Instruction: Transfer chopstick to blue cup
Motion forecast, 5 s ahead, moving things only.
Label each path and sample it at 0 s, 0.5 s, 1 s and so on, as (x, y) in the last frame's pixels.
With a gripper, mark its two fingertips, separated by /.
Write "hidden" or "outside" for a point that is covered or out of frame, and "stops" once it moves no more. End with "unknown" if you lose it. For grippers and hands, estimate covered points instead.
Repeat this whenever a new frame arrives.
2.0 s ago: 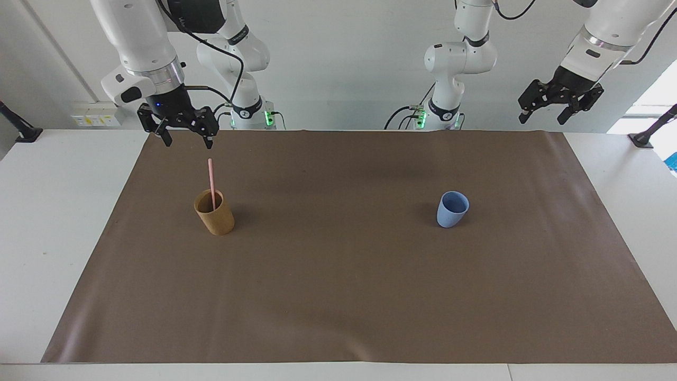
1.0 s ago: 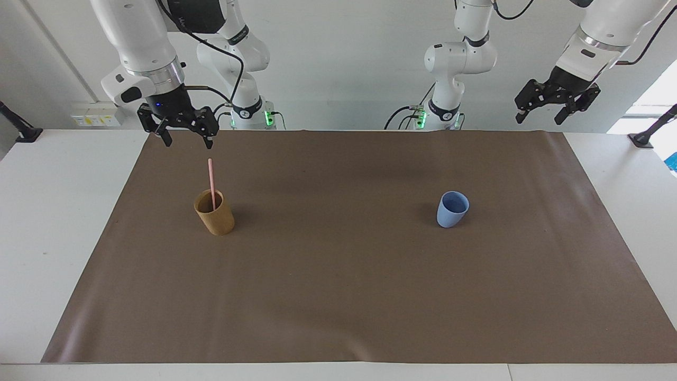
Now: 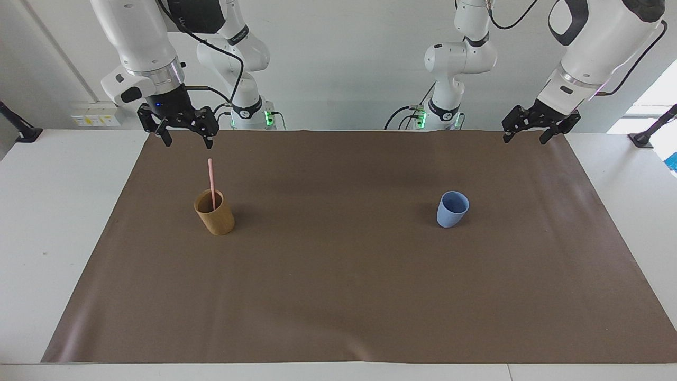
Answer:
blue cup: (453, 210) (453, 210) (453, 210) (453, 210) (453, 210) (454, 212) (430, 201) (386, 202) (357, 211) (350, 213) (349, 215)
robot's left gripper: (508, 141)/(542, 142) (496, 167)/(527, 168) (468, 200)/(498, 200) (457, 211)/(485, 210) (461, 212)/(475, 212) (466, 212)/(468, 212) (451, 202)/(453, 202) (395, 198)/(396, 198) (366, 213)/(368, 213) (360, 212)/(361, 212) (359, 216)/(362, 216)

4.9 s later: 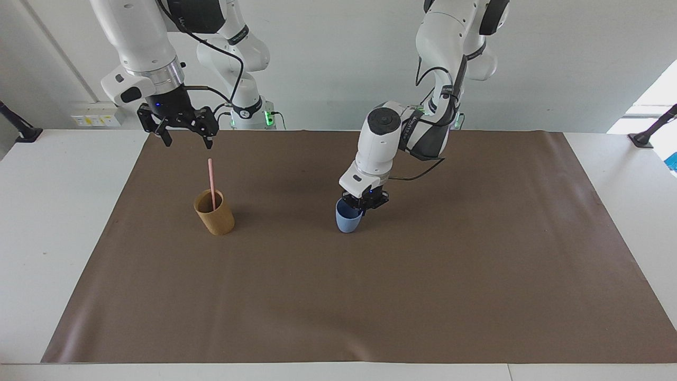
pink chopstick: (213, 194) (213, 194) (213, 194) (213, 194) (213, 196) (220, 184) (264, 174) (322, 173) (366, 174) (355, 179) (343, 186)
robot's left gripper: (360, 215)/(361, 215) (351, 212)/(373, 212) (379, 202)/(411, 199) (440, 180)/(473, 179) (501, 174)/(535, 175) (520, 152)/(557, 154) (527, 128)/(564, 130) stops
robot's right gripper: (171, 144)/(209, 146) (177, 159)/(214, 161) (193, 173)/(226, 175) (205, 173)/(225, 171) (210, 171)/(213, 171) (208, 151)/(211, 151) (261, 139)/(265, 139) (335, 139)/(338, 140) (372, 145)/(374, 146) (361, 151)/(364, 153) (350, 156)/(355, 160)

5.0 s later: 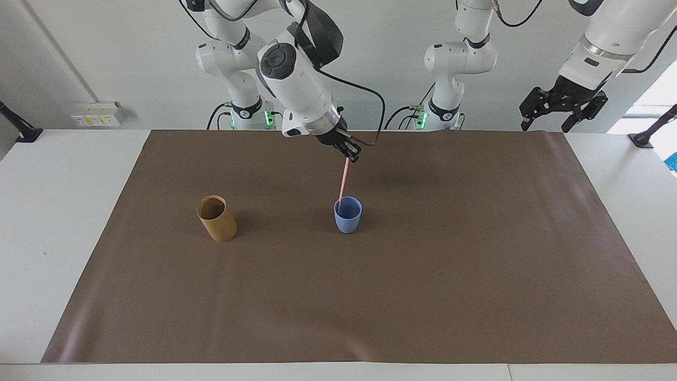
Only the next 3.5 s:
robot's right gripper: (351, 156)/(355, 160) (338, 150)/(359, 165) (301, 162)/(330, 171) (247, 160)/(281, 163) (212, 146)/(249, 147) (201, 141)/(238, 141) (177, 141)/(214, 142) (179, 139)/(216, 141)

